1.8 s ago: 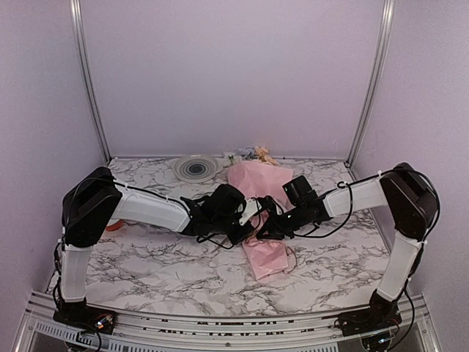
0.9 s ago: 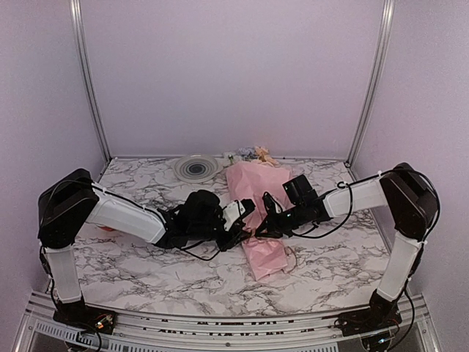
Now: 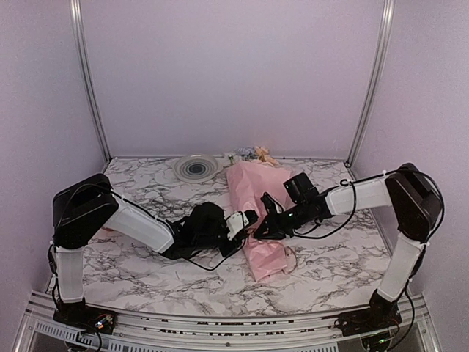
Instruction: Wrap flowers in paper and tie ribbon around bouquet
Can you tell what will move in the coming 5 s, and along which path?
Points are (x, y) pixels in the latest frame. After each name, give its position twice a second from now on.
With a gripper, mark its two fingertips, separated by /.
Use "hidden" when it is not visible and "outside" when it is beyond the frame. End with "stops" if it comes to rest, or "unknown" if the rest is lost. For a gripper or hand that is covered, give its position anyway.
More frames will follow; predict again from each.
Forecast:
robot's left gripper: (246, 234)/(248, 236) (245, 236)/(246, 238) (246, 236)/(247, 238) (245, 236)/(247, 238) (243, 236)/(245, 238) (243, 235)/(244, 238) (243, 235)/(245, 238) (243, 235)/(245, 238) (242, 234)/(244, 238) (239, 231)/(244, 239) (238, 226)/(244, 236)
robot's right gripper: (255, 235)/(258, 236) (260, 209)/(262, 210) (248, 228)/(251, 227) (252, 230)/(252, 230) (251, 223)/(251, 223) (251, 223)/(254, 222) (251, 230)/(253, 229) (250, 232)/(252, 231) (252, 228)/(252, 228) stops

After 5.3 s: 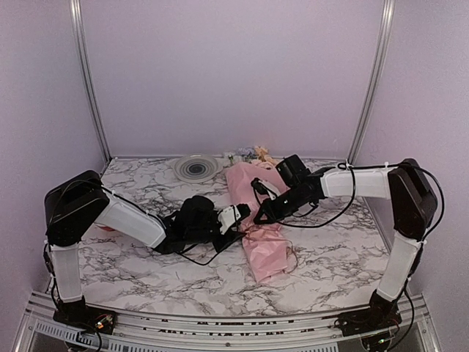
pink paper-wrapped bouquet: (260, 205) (260, 205) (259, 205) (260, 204) (262, 203) (264, 201) (266, 200) (267, 199) (266, 200) (266, 197) (266, 195)
beige ribbon: (273, 239) (269, 238) (266, 237) (266, 234) (270, 232) (273, 229) (274, 227) (275, 228) (277, 225) (273, 221) (269, 219)
robot's left gripper: (239, 225)/(245, 235) (223, 222)/(233, 234) (213, 240)/(223, 251) (222, 243)/(222, 243) (194, 232)/(194, 232) (166, 224)/(166, 224) (163, 220)/(164, 220) (164, 221)/(164, 221) (181, 200)/(181, 200) (169, 181)/(169, 181) (158, 201)/(158, 201)
robot's right gripper: (255, 221)/(257, 221) (273, 215)/(280, 214) (289, 245)/(299, 244) (283, 242)/(289, 241) (301, 222)/(301, 222) (334, 224)/(334, 224) (343, 230)/(343, 230) (345, 234)/(345, 234) (339, 209)/(339, 209) (342, 204)/(342, 204) (344, 231)/(344, 231)

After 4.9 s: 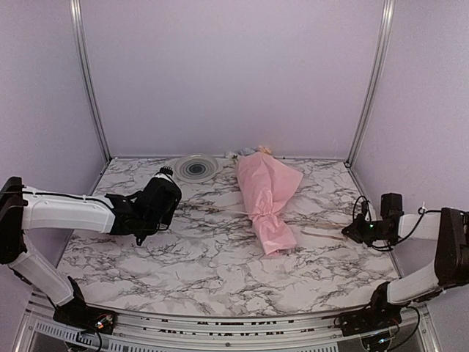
pink paper-wrapped bouquet: (267, 194) (263, 202) (262, 202) (256, 202) stops
beige ribbon: (269, 217) (266, 228) (265, 228) (262, 230) (264, 232) (268, 234) (272, 236) stops
robot's left gripper: (159, 199)/(159, 199) (164, 202)/(164, 202) (213, 187)/(213, 187) (218, 182)/(219, 182) (218, 183)/(218, 183) (205, 206)/(205, 207) (206, 233)/(225, 251) (225, 210)/(245, 222) (234, 209)/(249, 216) (238, 210)/(247, 213) (241, 212)/(242, 212)
robot's right gripper: (344, 231)/(344, 231) (337, 234)/(337, 234) (326, 221)/(341, 227) (256, 203)/(262, 191) (235, 226)/(237, 213) (235, 214)/(235, 214) (238, 209)/(238, 209) (240, 207)/(240, 207) (241, 205)/(241, 205) stops

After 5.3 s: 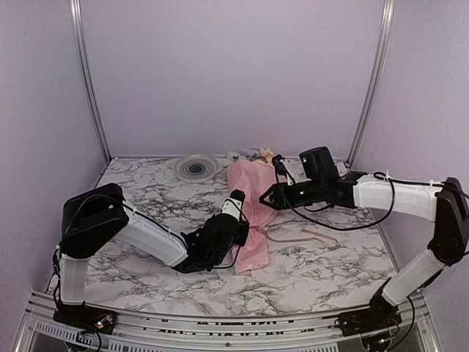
beige ribbon: (273, 237) (273, 237) (273, 237) (247, 206) (224, 200) (213, 230) (219, 239) (219, 239) (219, 239) (218, 240) (216, 242)
robot's left gripper: (240, 214)/(241, 214) (240, 215)/(240, 215) (240, 215)/(240, 215) (241, 216)/(241, 216) (240, 217)/(240, 217) (240, 217)/(240, 217) (240, 217)/(240, 217) (241, 217)/(241, 217) (241, 217)/(241, 217) (234, 216)/(249, 222) (198, 190)/(219, 195)
robot's right gripper: (262, 199)/(271, 199) (331, 224)/(342, 225) (330, 242)/(337, 242) (288, 175)/(288, 175) (203, 153)/(203, 153) (166, 183)/(181, 175) (216, 140)/(237, 131) (248, 206)/(257, 201) (237, 211)/(244, 206) (237, 211)/(237, 211) (240, 208)/(240, 208)

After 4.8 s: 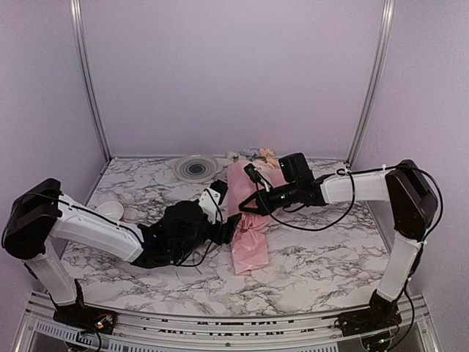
beige ribbon: (217, 241) (215, 244) (215, 244) (226, 239) (240, 233) (241, 237) (243, 242) stops
robot's left gripper: (218, 204)/(240, 215) (160, 229)/(180, 232) (171, 243)/(171, 243) (242, 192)/(242, 192) (292, 206)/(292, 207) (289, 225)/(291, 229) (269, 221)/(275, 240) (235, 197)/(246, 208) (230, 209)/(241, 219) (240, 216)/(243, 218) (243, 215)/(243, 215)
robot's right gripper: (240, 208)/(240, 208) (239, 209)/(239, 209) (240, 210)/(240, 210) (239, 208)/(239, 208) (241, 208)/(241, 208) (244, 211)/(244, 211) (245, 213)/(245, 213) (245, 212)/(245, 212) (238, 208)/(238, 208) (234, 206)/(234, 206) (243, 203)/(249, 202)

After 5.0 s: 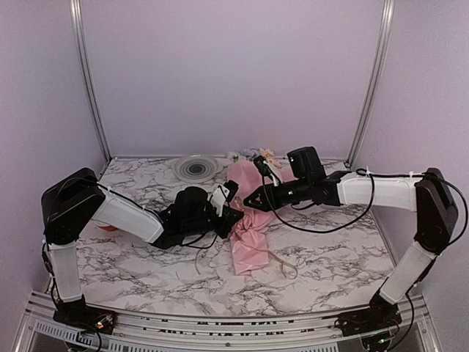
beige ribbon: (245, 244) (245, 244) (245, 244) (246, 238) (245, 235) (243, 235) (241, 234) (239, 233) stops
robot's left gripper: (242, 215)/(242, 215) (240, 216)/(240, 216) (239, 217)/(239, 217) (238, 217)/(239, 217) (238, 218)/(238, 218) (239, 219)/(239, 219) (240, 221)/(240, 221) (226, 217)/(233, 217) (195, 220)/(207, 215) (231, 193)/(238, 195) (232, 219)/(233, 220)
robot's right gripper: (244, 204)/(250, 202) (241, 244)/(246, 240) (247, 247)/(247, 246) (254, 231)/(254, 231) (246, 225)/(246, 225) (244, 226)/(245, 226) (243, 221)/(243, 222) stops

